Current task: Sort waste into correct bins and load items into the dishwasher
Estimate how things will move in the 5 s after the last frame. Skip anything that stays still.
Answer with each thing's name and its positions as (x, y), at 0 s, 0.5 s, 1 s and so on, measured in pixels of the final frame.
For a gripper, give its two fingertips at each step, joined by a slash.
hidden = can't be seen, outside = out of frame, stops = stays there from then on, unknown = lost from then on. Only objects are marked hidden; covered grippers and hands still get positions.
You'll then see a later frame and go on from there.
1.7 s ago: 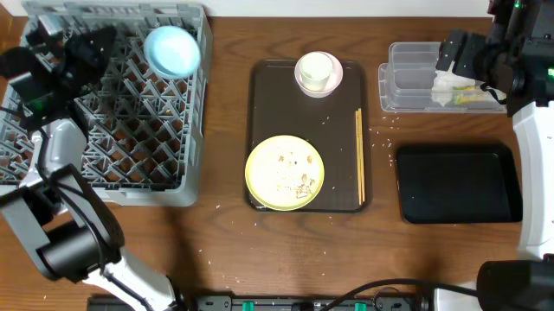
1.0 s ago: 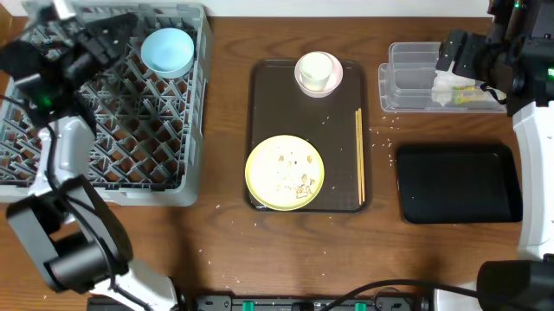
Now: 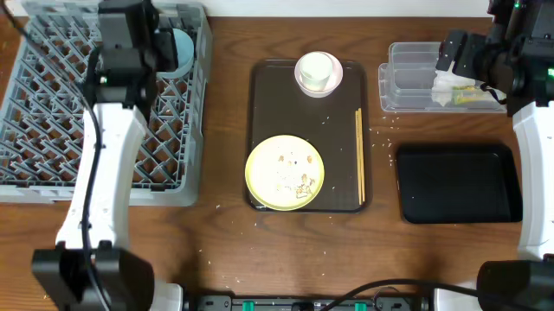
light blue bowl: (168, 53) (168, 53) (168, 53) hidden hidden hidden hidden hidden hidden (160, 52) (151, 54)
left gripper: (171, 33)/(175, 68) (191, 25)/(195, 60) (204, 38)/(206, 70) (204, 48)/(205, 78) (201, 50)/(203, 79) (201, 49)/(203, 78) (200, 42)/(203, 74) (203, 55)/(200, 84) (195, 58)/(190, 87) (187, 53)/(183, 81) (158, 33)/(162, 62)

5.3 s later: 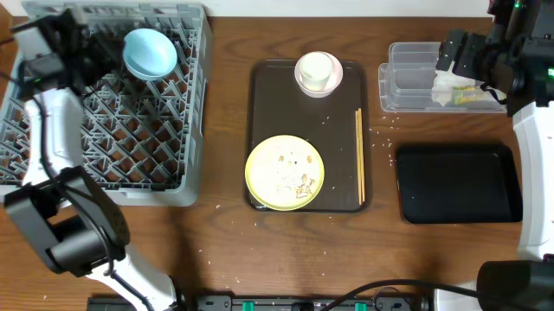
light blue bowl: (150, 54) (146, 54) hidden (146, 54) (146, 54) (139, 53) (128, 53) (120, 55) (102, 63) (112, 71) (107, 81)
left gripper: (111, 38)/(119, 62) (123, 35)/(117, 55) (190, 30)/(188, 66) (186, 45)/(181, 75) (182, 53)/(177, 79) (175, 54)/(171, 79) (165, 54)/(163, 76) (146, 53)/(145, 69) (118, 52)/(115, 61) (115, 54)/(112, 62) (110, 64)/(107, 73)

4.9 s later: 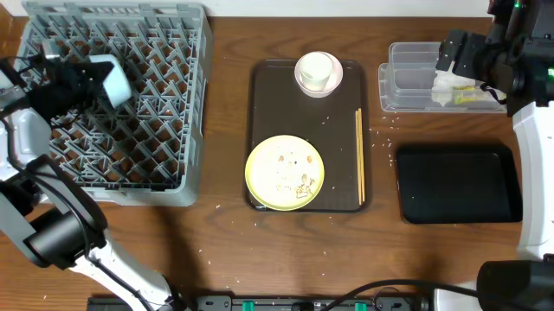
light blue bowl: (108, 80) (101, 87) (94, 94) (96, 103) (97, 107) (97, 107) (97, 107) (97, 107) (95, 112) (93, 116) (92, 116)
left gripper: (113, 63)/(109, 72) (95, 72)/(92, 82) (77, 81)/(75, 93) (56, 108)/(55, 130) (54, 97)/(49, 119) (93, 78)/(95, 95) (88, 86)/(97, 102) (93, 75)/(102, 92) (92, 85)/(102, 102) (81, 89)/(92, 107) (107, 66)/(114, 84)

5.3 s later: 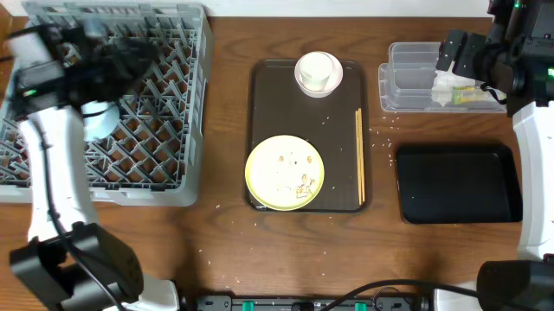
left gripper: (151, 43)/(152, 62) (262, 67)/(263, 97) (255, 76)/(255, 103) (211, 77)/(212, 103) (164, 76)/(168, 104) (154, 76)/(159, 104) stops
right gripper: (450, 33)/(439, 68) (450, 33)/(439, 68) (450, 33)/(439, 68) (433, 25)/(427, 58) (409, 13)/(412, 45) (360, 35)/(366, 64) (304, 64)/(313, 91) (286, 77)/(296, 102) (290, 80)/(299, 105) (292, 77)/(301, 101) (280, 68)/(292, 96)

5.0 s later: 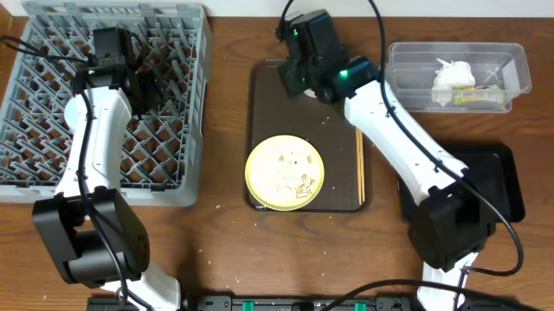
left gripper: (154, 76)/(159, 104) (154, 76)/(159, 104) (154, 76)/(159, 104) (154, 76)/(159, 104) (154, 74)/(159, 102) (164, 69)/(171, 96) (194, 68)/(201, 96) (244, 77)/(246, 106) (293, 86)/(292, 116) (294, 99)/(291, 126) (291, 100)/(287, 125)
right gripper: (280, 68)/(292, 96) (258, 95)/(271, 119) (245, 109)/(259, 132) (245, 103)/(259, 128) (278, 67)/(287, 96) (364, 34)/(362, 68) (433, 23)/(423, 59) (445, 22)/(434, 59) (457, 21)/(445, 59) stops

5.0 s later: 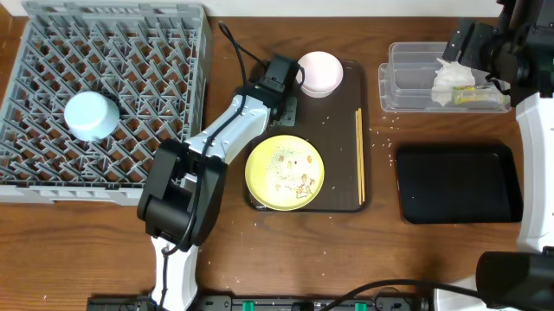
white cup: hidden hidden hidden hidden (138, 57) (142, 56) (140, 57) (135, 73) (129, 86) (126, 89) (126, 89)
left gripper: (291, 100)/(287, 125) (290, 100)/(287, 124) (231, 79)/(225, 103) (173, 58)/(163, 82) (142, 43)/(131, 67) (145, 39)/(133, 67) (145, 38)/(133, 73) (118, 49)/(110, 84) (88, 56)/(82, 89) (122, 48)/(117, 81) (231, 38)/(229, 73)

